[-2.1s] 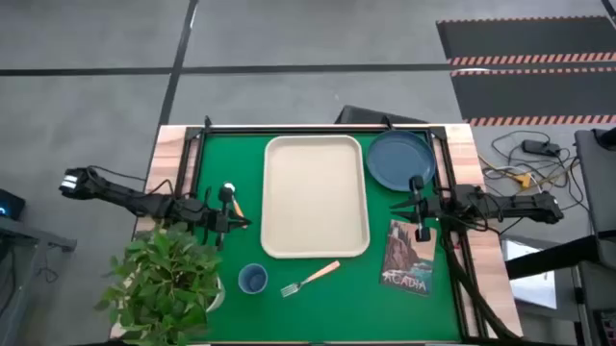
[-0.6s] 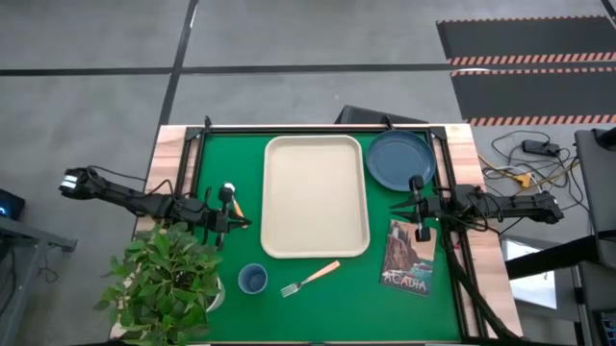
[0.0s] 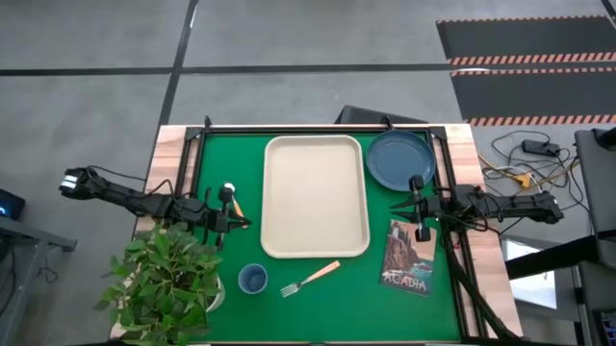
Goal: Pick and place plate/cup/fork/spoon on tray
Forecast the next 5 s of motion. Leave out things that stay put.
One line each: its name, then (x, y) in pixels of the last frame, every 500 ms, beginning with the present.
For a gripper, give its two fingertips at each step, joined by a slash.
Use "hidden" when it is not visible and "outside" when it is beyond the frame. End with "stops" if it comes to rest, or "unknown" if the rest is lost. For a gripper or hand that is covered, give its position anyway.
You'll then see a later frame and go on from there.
robot's left gripper: (250, 224)/(250, 224) (250, 224)/(250, 224) (250, 224)/(250, 224) (250, 224)/(250, 224) (251, 218)/(251, 218) (252, 204)/(252, 204) (235, 189)/(235, 189) (237, 181)/(237, 181) (247, 165)/(247, 165) (238, 151)/(238, 151) (229, 145)/(229, 145)
robot's right gripper: (387, 214)/(387, 212) (387, 214)/(387, 212) (387, 214)/(387, 212) (387, 214)/(387, 212) (387, 214)/(387, 211) (391, 204)/(391, 202) (386, 180)/(386, 178) (381, 162)/(382, 161) (368, 155)/(370, 154) (372, 149)/(374, 148) (368, 151)/(369, 150)

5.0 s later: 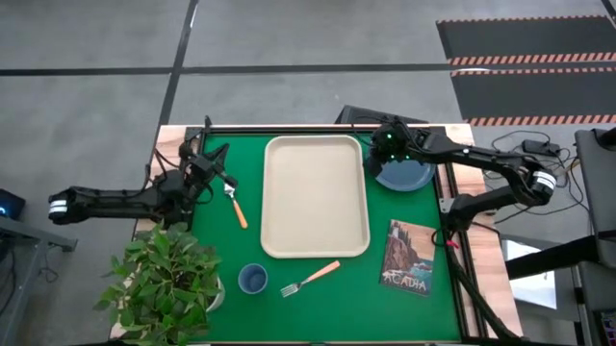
blue plate: (400, 161) (400, 161) (401, 160) (401, 160) (401, 160) (389, 149) (369, 143) (330, 153) (319, 165) stops
robot's right gripper: (368, 151)/(369, 150) (373, 160)/(377, 158) (368, 172)/(375, 168) (369, 177)/(375, 172) (373, 176)/(373, 175) (378, 163)/(378, 163) (350, 155)/(351, 155) (318, 178)/(318, 178) (310, 190)/(310, 189) (306, 194)/(306, 194) (303, 198)/(305, 191)

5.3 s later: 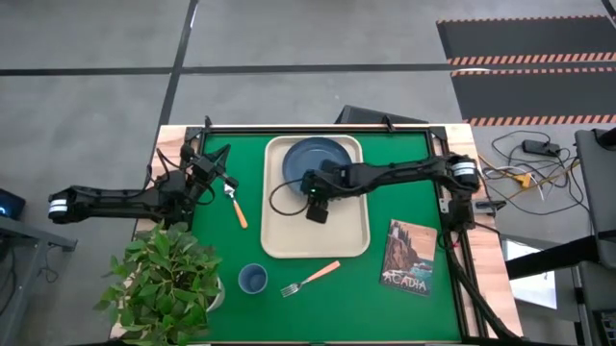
fork with wooden handle: (311, 278) (311, 278) (311, 278) (311, 278) (311, 278) (311, 278) (311, 279) (312, 279) (316, 256) (320, 239) (326, 239)
robot's left gripper: (231, 146)/(231, 146) (248, 161)/(248, 161) (262, 186)/(262, 186) (261, 185)/(261, 185) (259, 181)/(259, 181) (258, 174)/(258, 174) stops
robot's right gripper: (310, 197)/(313, 188) (325, 222)/(326, 212) (332, 258)/(331, 249) (314, 283)/(313, 274) (305, 286)/(303, 276) (307, 283)/(306, 275) (306, 284)/(306, 282) (308, 283)/(308, 282) (311, 254)/(311, 253) (309, 240)/(309, 239) (319, 241)/(319, 240)

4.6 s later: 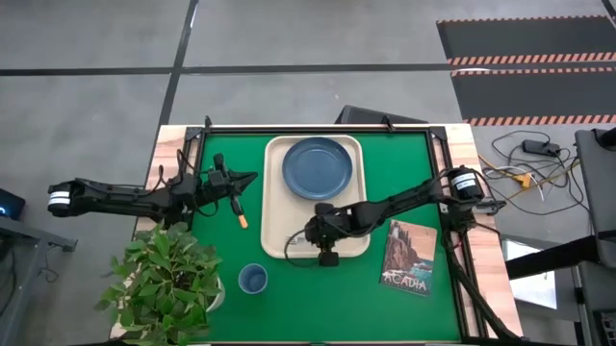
spoon with wooden handle: (236, 206) (236, 206) (236, 206) (236, 206) (236, 206) (236, 206) (237, 208) (236, 207) (237, 204) (239, 197) (286, 184)
robot's left gripper: (257, 174)/(257, 174) (257, 174)/(257, 174) (258, 174)/(258, 174) (260, 178)/(260, 178) (250, 185)/(250, 185) (233, 197)/(233, 197) (233, 201)/(233, 201) (230, 199)/(236, 199) (229, 199)/(233, 199) (238, 186)/(238, 186) (293, 176)/(293, 176)
robot's right gripper: (311, 240)/(311, 239) (320, 242)/(320, 240) (320, 242)/(320, 235) (326, 236)/(326, 229) (339, 220)/(340, 211) (351, 212)/(351, 204) (357, 210)/(357, 201) stops

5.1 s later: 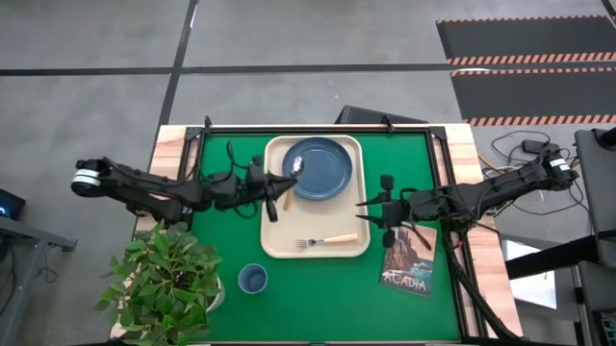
spoon with wooden handle: (293, 183) (310, 187) (323, 192) (335, 197) (339, 199) (347, 192) (355, 185) (362, 179) (357, 179) stops
robot's left gripper: (296, 179)/(296, 179) (313, 185)/(313, 185) (333, 190)/(333, 190) (340, 196)/(340, 196) (340, 199)/(340, 199) (339, 194)/(340, 199) (336, 189)/(339, 201) (330, 181)/(335, 185) (325, 187)/(331, 189) stops
robot's right gripper: (356, 214)/(356, 206) (352, 210)/(352, 198) (336, 204)/(337, 192) (332, 205)/(333, 193) (332, 203)/(332, 202) (335, 199)/(335, 198) (351, 176)/(352, 175) (365, 174)/(365, 173) (359, 175)/(359, 174) stops

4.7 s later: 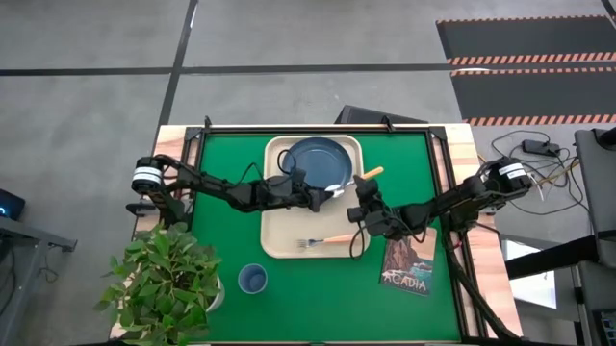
spoon with wooden handle: (353, 181) (353, 181) (352, 182) (353, 184) (351, 186) (342, 187) (327, 182) (322, 194) (322, 206) (324, 213) (324, 218)
robot's left gripper: (327, 190)/(332, 192) (329, 191)/(331, 192) (330, 194)/(331, 195) (330, 194)/(330, 194) (327, 194)/(327, 194) (318, 194)/(318, 194) (301, 184)/(301, 184) (297, 197)/(297, 197) (298, 213)/(298, 213) (300, 215)/(300, 215) (300, 217)/(300, 217)
robot's right gripper: (355, 177)/(355, 177) (355, 178)/(355, 177) (353, 179)/(353, 178) (351, 180)/(350, 179) (343, 185)/(344, 180) (345, 183)/(348, 176) (342, 187)/(346, 178) (349, 193)/(353, 184) (363, 192)/(366, 183) stops

